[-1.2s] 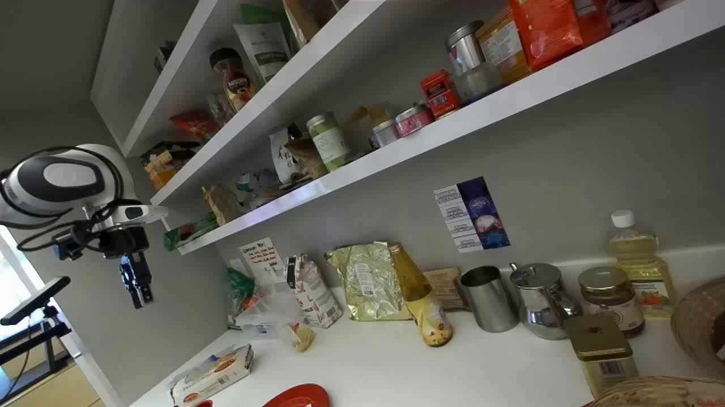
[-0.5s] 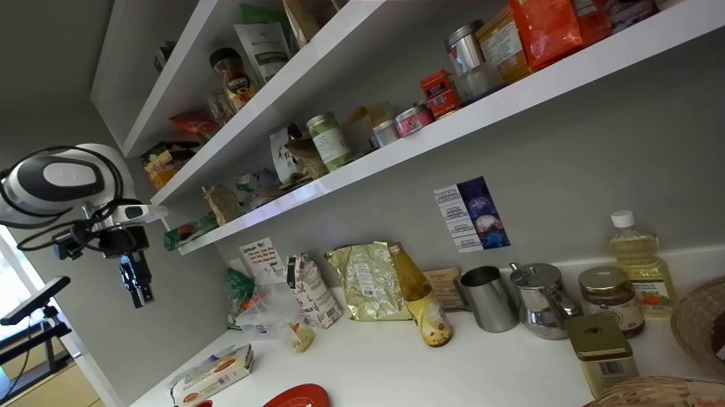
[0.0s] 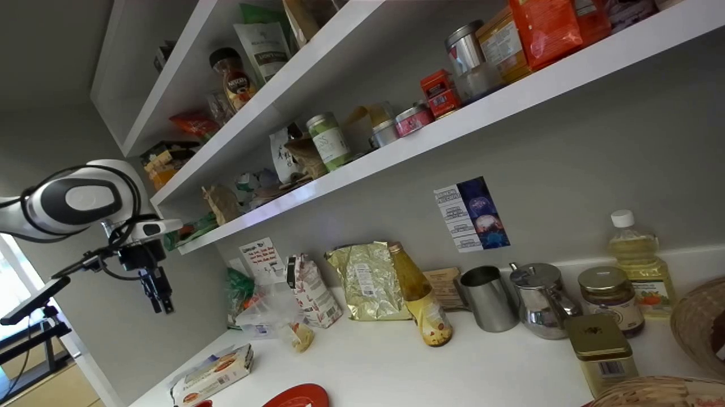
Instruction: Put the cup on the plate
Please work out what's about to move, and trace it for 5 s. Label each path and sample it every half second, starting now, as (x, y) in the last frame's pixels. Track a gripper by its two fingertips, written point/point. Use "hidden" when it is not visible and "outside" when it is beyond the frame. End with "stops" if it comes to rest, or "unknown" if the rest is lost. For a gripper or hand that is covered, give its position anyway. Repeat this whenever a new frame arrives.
red mug: (204, 405) (204, 405) (204, 405) (204, 405) (204, 405) (204, 405) (204, 405) (207, 405) (212, 405) (222, 397) (236, 385)
gripper: (172, 315)/(164, 312) (169, 354)/(159, 348) (164, 380)/(155, 372) (170, 399)/(162, 391) outside/(176, 406) (201, 404)/(195, 398) outside outside outside outside (236, 378)/(236, 377)

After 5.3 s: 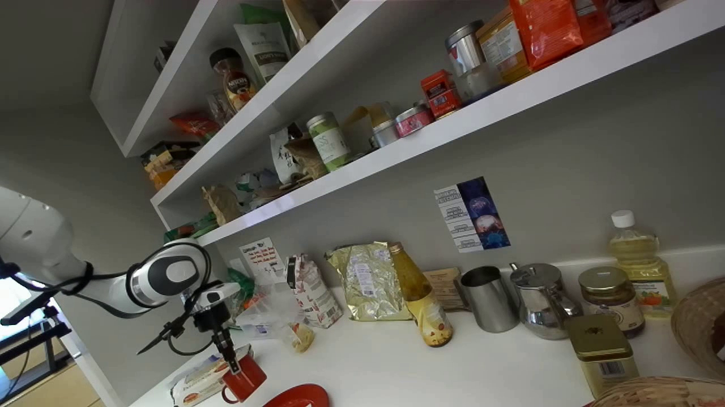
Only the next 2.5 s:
red mug: (244, 379) (247, 394) (249, 402) stops
gripper: (238, 373)/(238, 372) (241, 391)/(241, 390) (242, 406)/(242, 405) outside outside (235, 399)/(234, 390)

